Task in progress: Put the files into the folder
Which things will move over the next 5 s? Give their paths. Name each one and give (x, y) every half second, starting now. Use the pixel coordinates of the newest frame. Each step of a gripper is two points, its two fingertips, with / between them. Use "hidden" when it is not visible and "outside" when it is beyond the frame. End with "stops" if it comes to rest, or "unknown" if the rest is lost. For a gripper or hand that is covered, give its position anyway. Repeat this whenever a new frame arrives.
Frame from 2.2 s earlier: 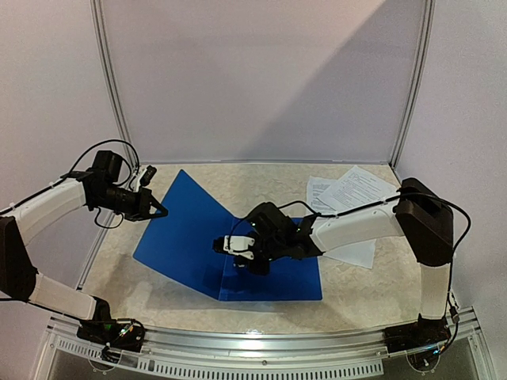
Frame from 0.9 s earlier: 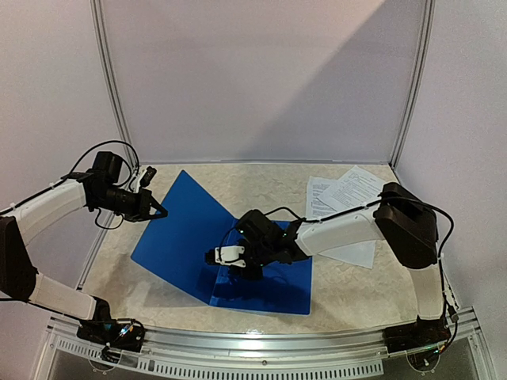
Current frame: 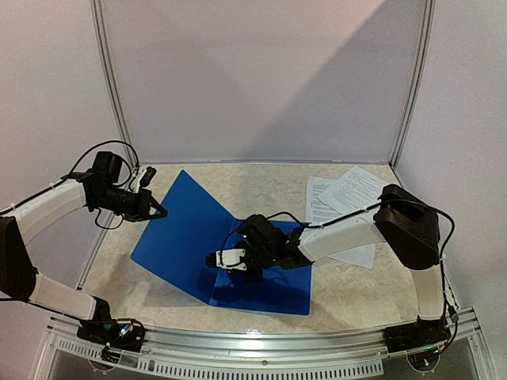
robot's right gripper: (230, 271)/(230, 270) (232, 274)/(232, 273) (232, 275)/(232, 274) (239, 274)/(239, 273) (240, 269)/(240, 269) (237, 257)/(237, 256) (238, 234)/(238, 233) (233, 221)/(234, 220) (237, 225)/(238, 223) (273, 180)/(280, 177) (377, 189)/(384, 197)

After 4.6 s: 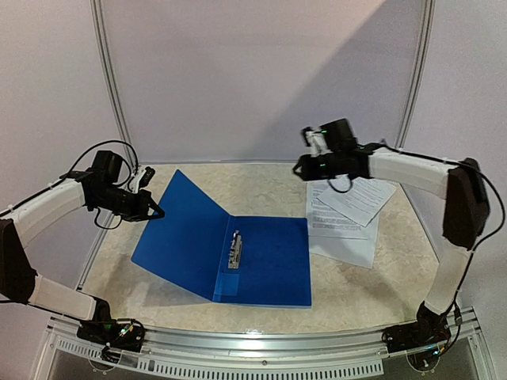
sheet with title and sparse lines: (358, 195) (358, 195) (358, 195) (358, 194) (356, 193) (351, 191) (347, 185) (342, 179) (298, 218) (292, 254) (284, 257)
robot's right gripper: (294, 172)/(301, 171) (382, 188)/(388, 197) (378, 199)/(386, 211) (378, 193)/(383, 204) (378, 188)/(381, 196) (371, 189)/(373, 196) (368, 193)/(368, 194) (343, 137)/(343, 137) (310, 197)/(310, 197) (318, 239)/(318, 239) (313, 257)/(313, 257)

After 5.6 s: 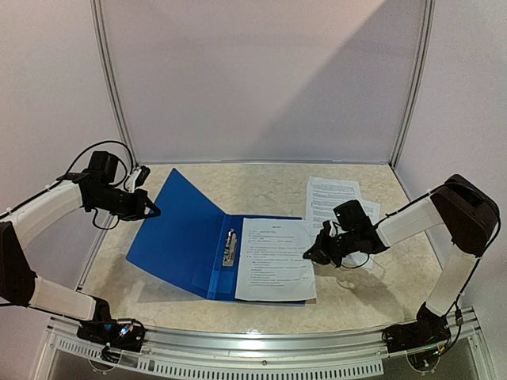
sheet with title and sparse lines: (275, 260) (272, 256) (271, 254) (274, 256) (264, 259) (262, 262) (264, 256) stops
robot's right gripper: (303, 256)/(304, 256) (300, 248)/(300, 248) (300, 244)/(301, 245) (304, 248)/(304, 248) (289, 247)/(289, 247) (291, 257)/(292, 257) (287, 245)/(287, 245) stops

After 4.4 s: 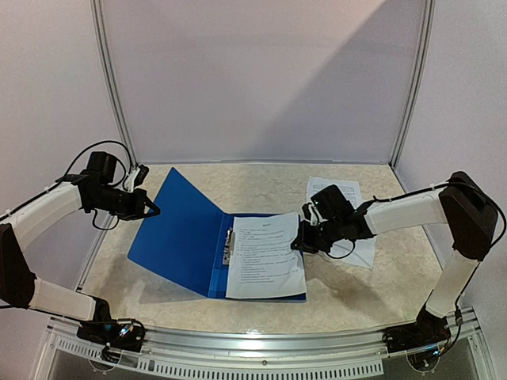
robot's right gripper: (292, 246)/(292, 246) (289, 245)/(290, 245) (291, 242)/(291, 242) (290, 244)/(291, 244) (289, 245)/(290, 245) (287, 245)/(293, 248) (285, 239)/(308, 244) (325, 190)/(356, 192) (363, 198)/(383, 211) (358, 207)/(373, 218) (357, 208)/(369, 218)

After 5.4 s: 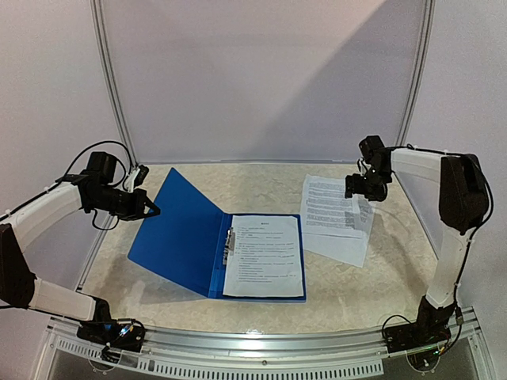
sheet with dense text: (330, 207) (332, 209) (343, 228) (348, 238) (348, 239) (348, 239) (346, 237) (316, 233) (283, 234) (269, 244) (271, 246)
sheet with one short paragraph: (339, 226) (340, 228) (350, 251) (355, 261) stops
robot's right gripper: (347, 196)/(371, 199) (345, 213)/(356, 211) (354, 230)/(361, 229) (367, 218)/(388, 218) (365, 217)/(388, 219) (366, 217)/(372, 218) (367, 216)/(367, 216) (344, 168)/(344, 168) (308, 193)/(308, 193) (292, 205)/(293, 205) (294, 210)/(294, 210)

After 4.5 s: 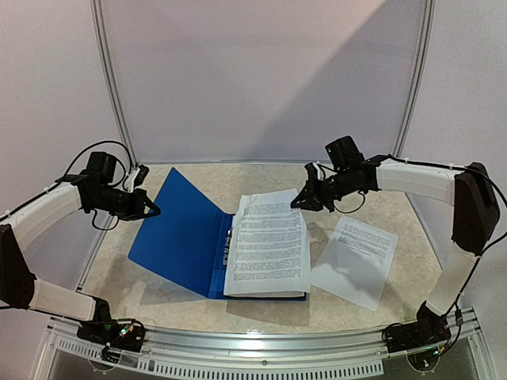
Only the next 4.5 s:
sheet with dense text: (269, 244) (271, 246) (269, 246) (267, 247) (266, 248) (265, 249) (265, 251) stops
robot's right gripper: (292, 205)/(293, 205) (294, 210)/(294, 210) (291, 212)/(291, 212) (288, 213)/(288, 213) (285, 214)/(285, 214) (284, 218)/(284, 219) (282, 218)/(282, 218) (279, 217)/(287, 222) (283, 217)/(301, 223) (299, 213)/(307, 214)

